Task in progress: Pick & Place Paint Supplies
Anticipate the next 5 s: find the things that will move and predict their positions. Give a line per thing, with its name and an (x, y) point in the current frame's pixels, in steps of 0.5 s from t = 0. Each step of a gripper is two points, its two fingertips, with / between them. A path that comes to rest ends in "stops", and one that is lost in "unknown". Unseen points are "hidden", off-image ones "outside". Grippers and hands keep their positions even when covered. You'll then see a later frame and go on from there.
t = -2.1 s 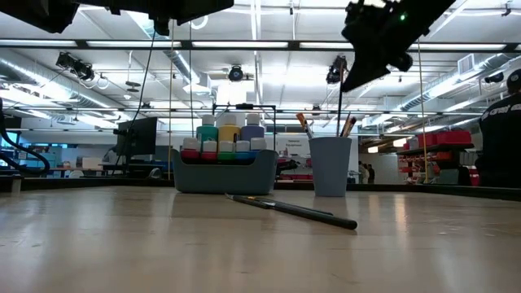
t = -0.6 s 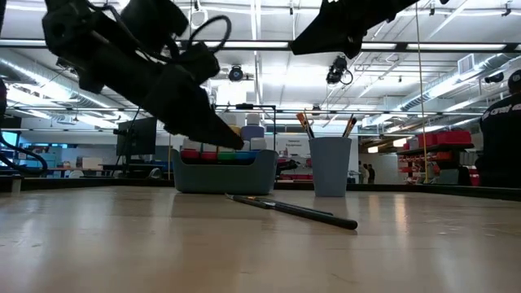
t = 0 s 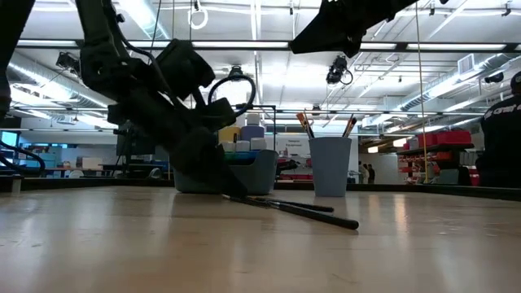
thick black brush with silver ferrule: (308, 213) (304, 215) (306, 215) (306, 215) (306, 215) (298, 217) (290, 219) (277, 221) (259, 225) (246, 229) (233, 232)
black brush with orange bristles: (289, 203) (302, 207) (303, 207) (303, 207) (303, 207) (309, 208) (315, 210) stops
thin black brush with silver ferrule: (245, 201) (239, 202) (236, 201) (236, 201) (236, 201) (243, 197) (249, 192) (257, 191) (265, 194) stops
robot's left gripper: (242, 198)/(243, 200) (235, 202)/(236, 200) (221, 165)/(218, 160) (210, 183)/(204, 186) (203, 197)/(196, 199) (184, 205)/(184, 205) (200, 153)/(200, 153) (213, 114)/(212, 114) (232, 164)/(229, 170) (237, 185)/(237, 194) (236, 184)/(238, 190)
robot's right gripper: (291, 48)/(293, 51) (292, 48)/(293, 51) (292, 49)/(294, 52) (292, 49)/(294, 52) (292, 49)/(294, 52) (292, 49)/(294, 52) (290, 49)/(292, 53) (259, 81)/(259, 88) stops

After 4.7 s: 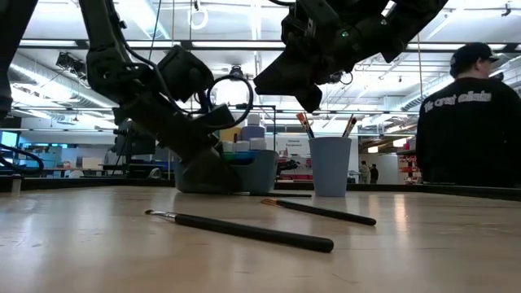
thick black brush with silver ferrule: (241, 230) (228, 234) (231, 233) stops
thin black brush with silver ferrule: (268, 195) (266, 195) (266, 194) (265, 194) (262, 195) (260, 196) (259, 196) (257, 195) (256, 195) (257, 194) (262, 194)
robot's left gripper: (238, 182)/(240, 189) (241, 186)/(241, 191) (241, 187)/(240, 190) (234, 195)/(232, 197) (238, 179)/(235, 182) (246, 143)/(244, 145) (244, 89)/(243, 87) (243, 90)/(242, 87) (239, 59)/(237, 55) (204, 3)/outside (204, 0)/outside
robot's right gripper: (256, 82)/(257, 90) (256, 82)/(257, 89) (255, 82)/(256, 89) (255, 81)/(256, 89) (256, 83)/(257, 90) (270, 145)/(275, 145) (268, 196)/(274, 194) (263, 198)/(266, 196) (221, 149)/(225, 149) (219, 185)/(223, 183) (219, 194)/(222, 191)

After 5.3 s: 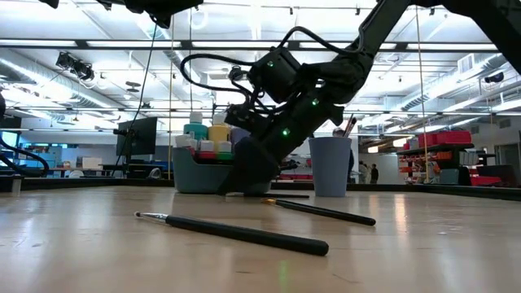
robot's left gripper: (204, 0)/outside (202, 21)/(199, 17) (202, 24)/(199, 21) stops
robot's right gripper: (220, 190)/(223, 188) (227, 177)/(232, 176) (232, 187)/(236, 186) (242, 201)/(246, 199) (240, 197)/(240, 197) (231, 175)/(231, 175) (220, 166)/(226, 167) (219, 184)/(226, 185) (218, 202)/(224, 202) (222, 192)/(223, 192) (254, 56)/(254, 56)

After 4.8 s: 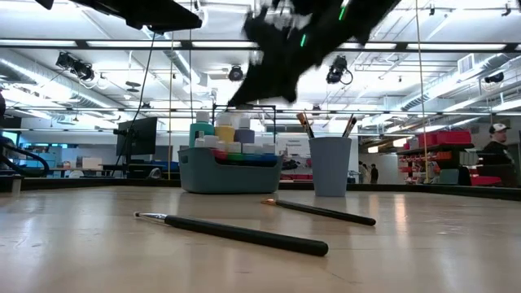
black brush with orange bristles: (318, 212) (318, 212) (318, 212) (318, 212) (318, 212) (318, 212) (318, 212) (318, 212) (319, 211) (322, 209) (327, 201)
thin black brush with silver ferrule: hidden hidden (321, 116) (322, 122) (322, 128) (332, 144) (341, 159) stops
robot's right gripper: (228, 110)/(228, 110) (281, 47)/(281, 47) (301, 96)/(301, 96) (299, 77)/(299, 77) (298, 105)/(298, 105) (294, 103)/(299, 102) (261, 41)/(266, 45) (255, 115)/(265, 121) (263, 198)/(274, 199) (270, 208)/(276, 207) (264, 200)/(265, 200)

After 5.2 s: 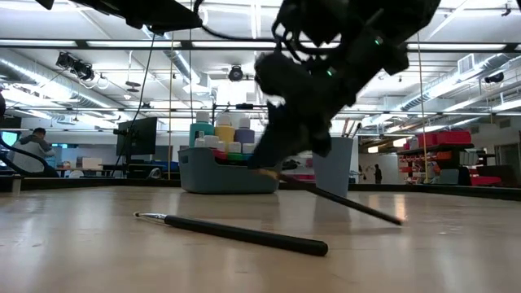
thick black brush with silver ferrule: (233, 232) (233, 232) (233, 232) (233, 232) (233, 232) (233, 232) (233, 232) (233, 232) (245, 229) (262, 229) (277, 233)
black brush with orange bristles: (329, 195) (306, 171) (317, 140) (328, 109) (332, 122) (331, 146) stops
robot's left gripper: (202, 24)/(199, 21) (202, 24)/(199, 21) (202, 25)/(199, 22) (202, 25)/(199, 22) (202, 25)/(198, 22) (202, 25)/(198, 22) (200, 18)/(194, 13) (181, 70)/(163, 60) (175, 188)/(151, 191) (186, 212)/(162, 217) (187, 207)/(164, 211)
robot's right gripper: (254, 171)/(254, 171) (242, 124)/(242, 124) (289, 60)/(289, 60) (328, 42)/(328, 42) (322, 87)/(322, 87) (315, 104)/(316, 103) (298, 71)/(304, 72) (287, 65)/(290, 69) (290, 63)/(291, 68) (293, 68)/(294, 72) (293, 68)/(294, 73)

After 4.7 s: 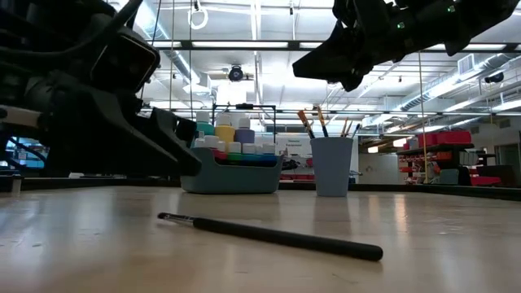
thick black brush with silver ferrule: (271, 235) (281, 232) (287, 230) (287, 226) (293, 219) (314, 197) (338, 172) (348, 162) (348, 155) hidden hidden
robot's left gripper: (200, 174)/(177, 175) (184, 216)/(161, 221) (210, 222)/(190, 230) (185, 241)/(184, 242) (196, 220)/(195, 221) (231, 194)/(231, 194) (277, 165)/(277, 165) (298, 162)/(298, 163) (312, 109)/(313, 112) outside outside
robot's right gripper: (293, 68)/(294, 73) (293, 68)/(294, 73) (293, 68)/(294, 73) (293, 68)/(294, 73) (301, 64)/(299, 74) (304, 140)/(296, 152) (311, 166)/(301, 182) (304, 182)/(303, 185) (298, 179)/(297, 181) (271, 82)/(273, 84) (301, 59)/(303, 59)

